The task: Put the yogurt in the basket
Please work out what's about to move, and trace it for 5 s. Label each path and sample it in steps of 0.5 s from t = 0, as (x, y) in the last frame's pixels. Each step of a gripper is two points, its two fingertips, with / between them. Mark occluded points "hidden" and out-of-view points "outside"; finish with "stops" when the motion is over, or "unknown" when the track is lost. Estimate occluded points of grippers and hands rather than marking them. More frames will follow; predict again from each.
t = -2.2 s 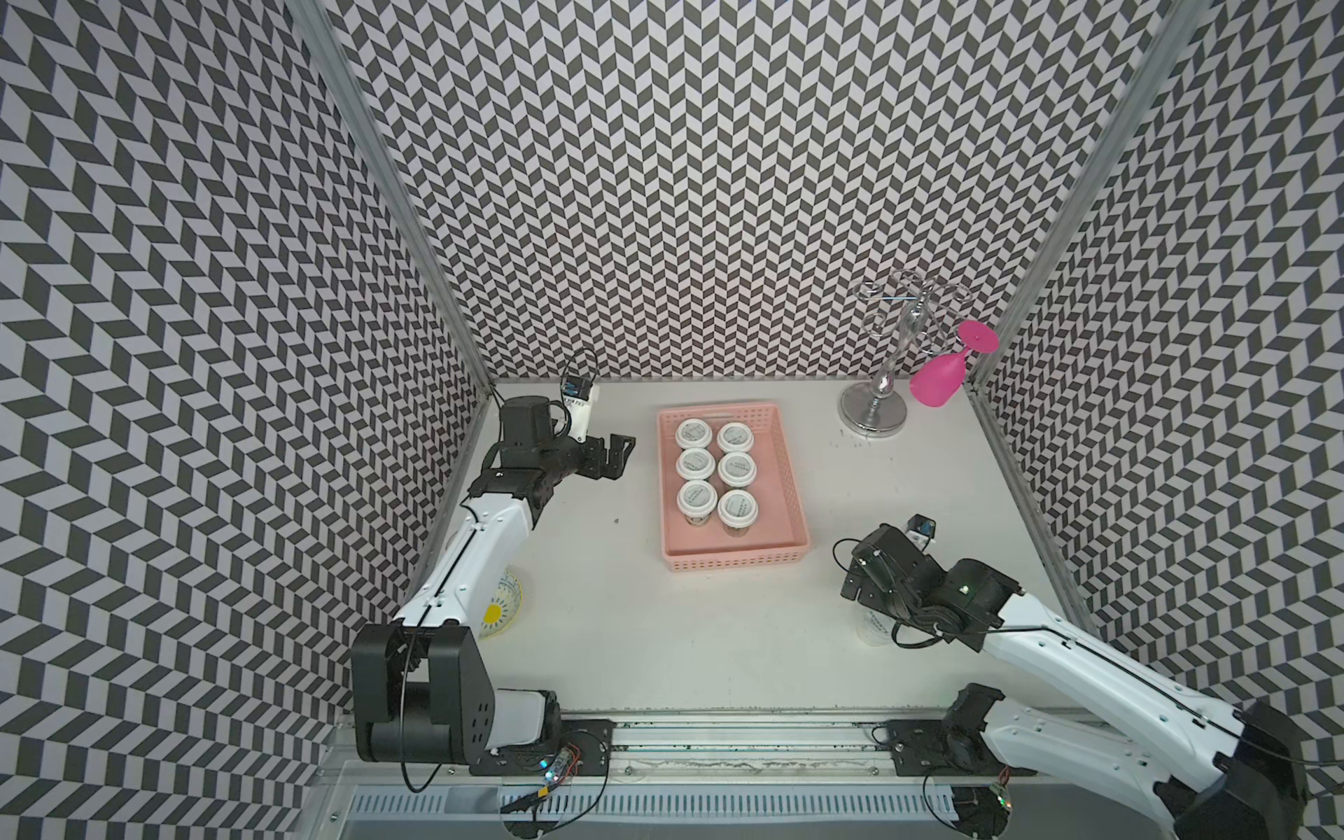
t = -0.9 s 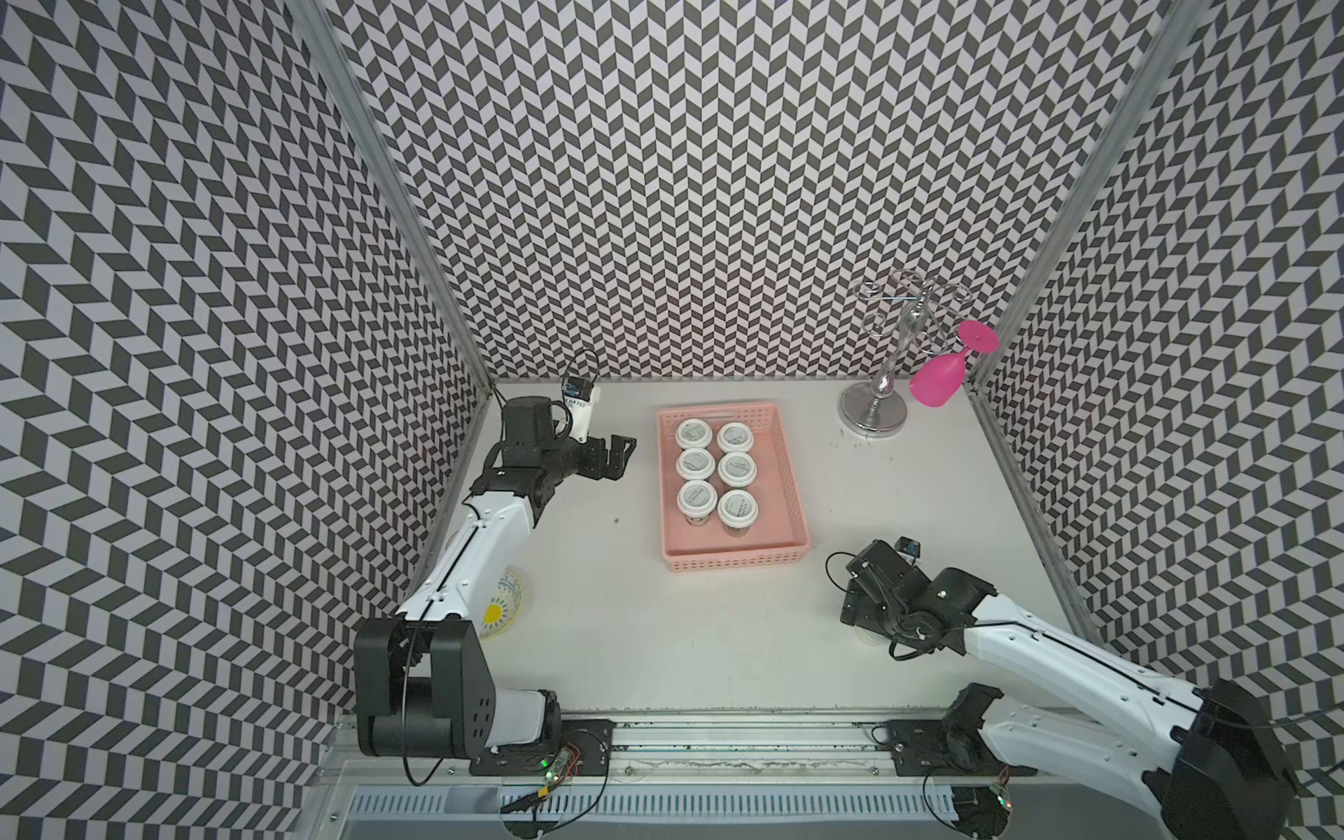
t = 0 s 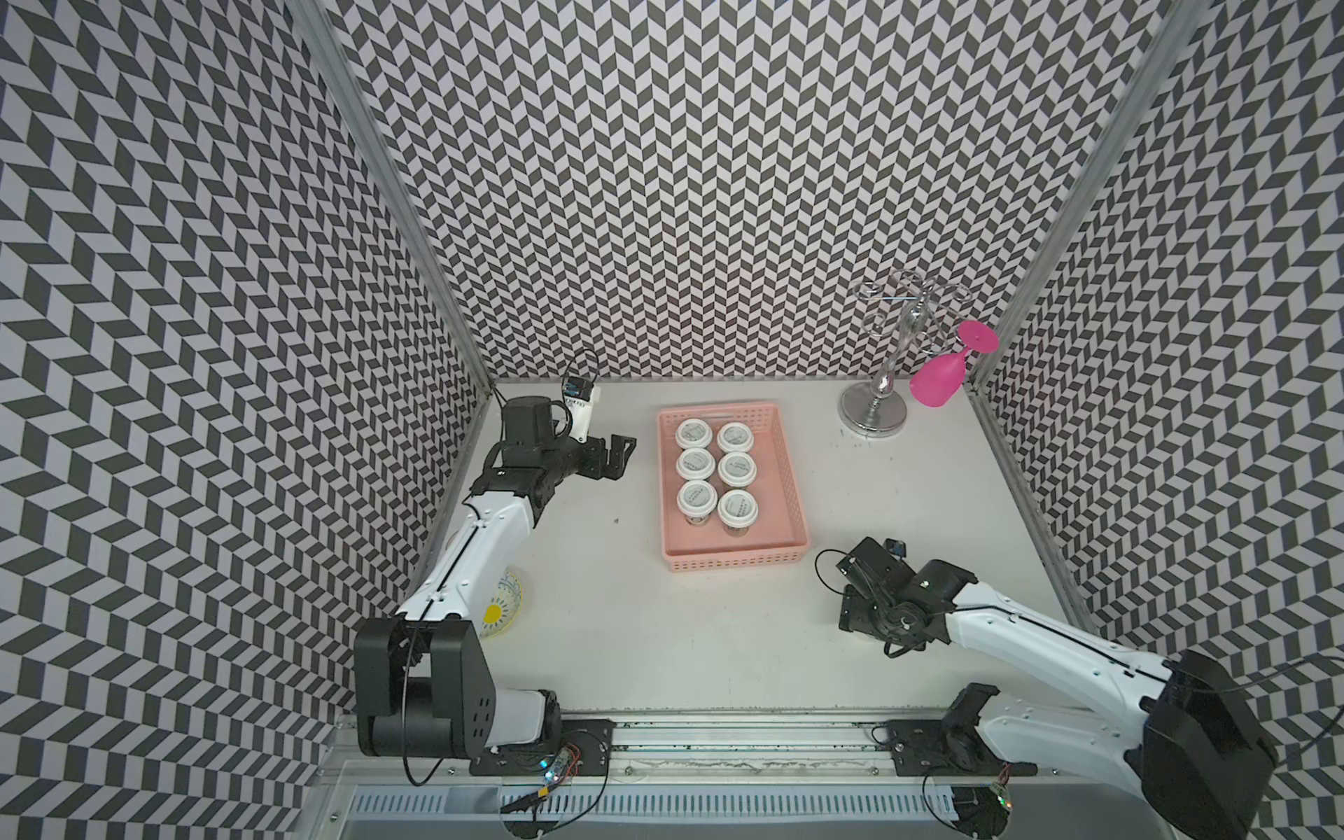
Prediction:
robot's right gripper: (848, 615)/(895, 627) (844, 607)/(890, 619) (838, 560)/(884, 569) (819, 522)/(866, 526) (787, 508)/(830, 507) (756, 523)/(798, 516) (752, 530)/(793, 521) stops

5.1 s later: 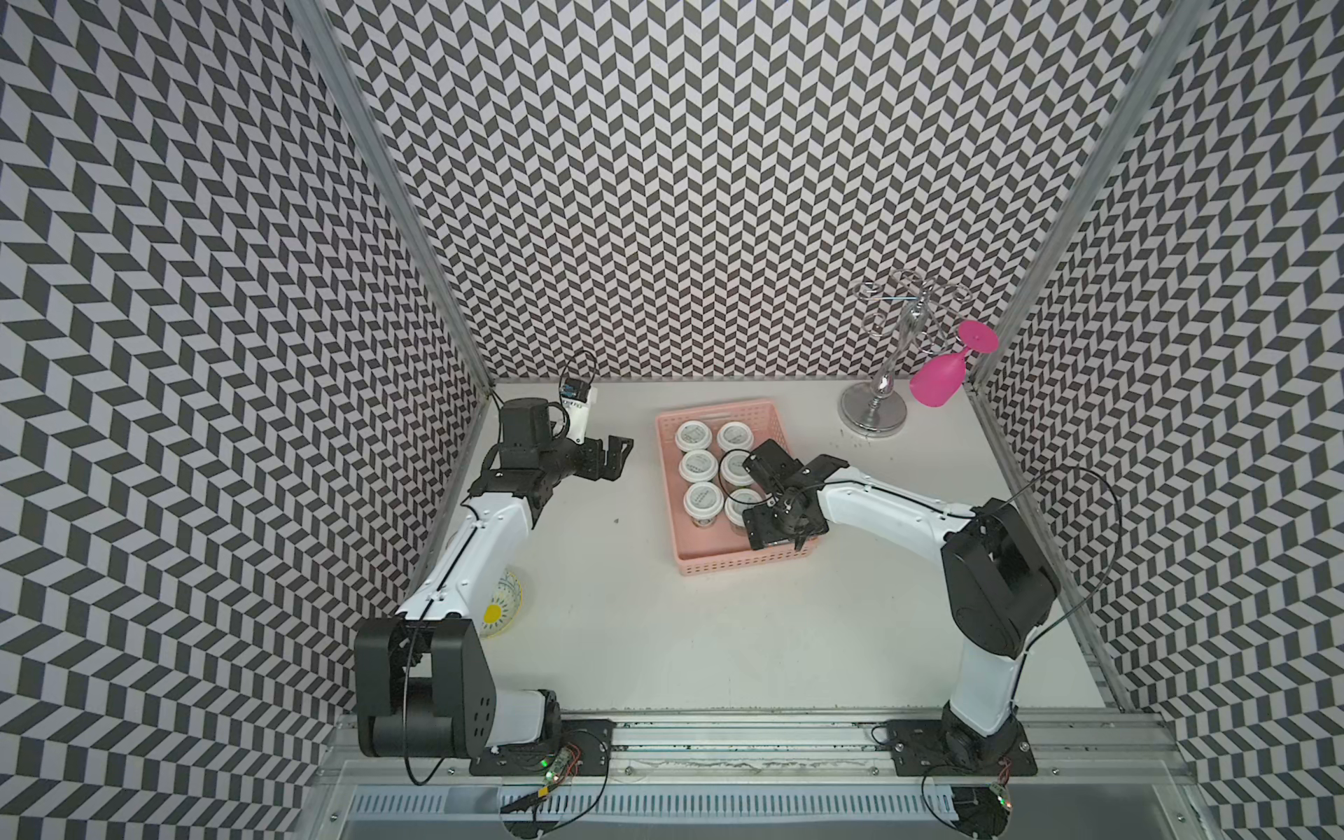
robot's left gripper: (584, 431)/(631, 443) (585, 431)/(631, 443) (585, 431)/(631, 443) (585, 431)/(631, 443) (585, 431)/(631, 443) (578, 432)/(626, 442) (568, 436)/(618, 445) (570, 456)/(619, 466) (572, 459)/(620, 469) (559, 472)/(609, 477) (544, 481)/(596, 480)
robot's right gripper: (755, 536)/(800, 525) (756, 537)/(799, 527) (761, 538)/(802, 527) (760, 532)/(802, 521) (760, 516)/(801, 506) (781, 471)/(836, 462) (819, 461)/(878, 457) (890, 467)/(951, 482) (899, 476)/(957, 492) stops

